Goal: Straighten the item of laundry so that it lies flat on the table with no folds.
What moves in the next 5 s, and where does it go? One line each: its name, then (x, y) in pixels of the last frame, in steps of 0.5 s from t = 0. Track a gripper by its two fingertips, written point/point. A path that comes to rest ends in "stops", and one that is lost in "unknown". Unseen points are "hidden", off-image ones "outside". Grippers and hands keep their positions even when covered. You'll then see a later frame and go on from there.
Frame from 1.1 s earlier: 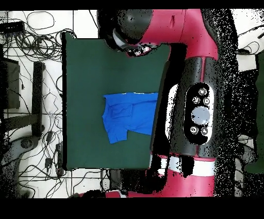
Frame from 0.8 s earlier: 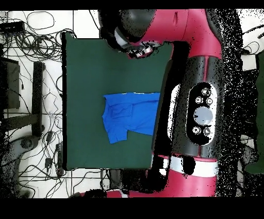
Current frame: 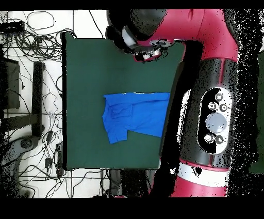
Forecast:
gripper: (145, 46)/(150, 57) (146, 46)/(150, 58) (145, 46)/(149, 57) (143, 47)/(147, 58) (142, 48)/(146, 59) (138, 53)/(142, 63) (135, 58)/(140, 68) (131, 60)/(135, 70) stops

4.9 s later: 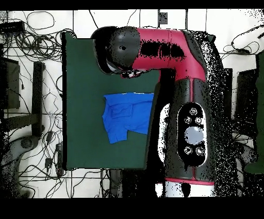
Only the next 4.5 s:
gripper: (130, 60)/(135, 70) (132, 58)/(137, 68) (134, 54)/(138, 64) (133, 55)/(138, 64) (134, 54)/(139, 63) (138, 54)/(142, 64) (138, 56)/(142, 65) (137, 58)/(142, 68) (137, 59)/(141, 68) (136, 63)/(140, 72)

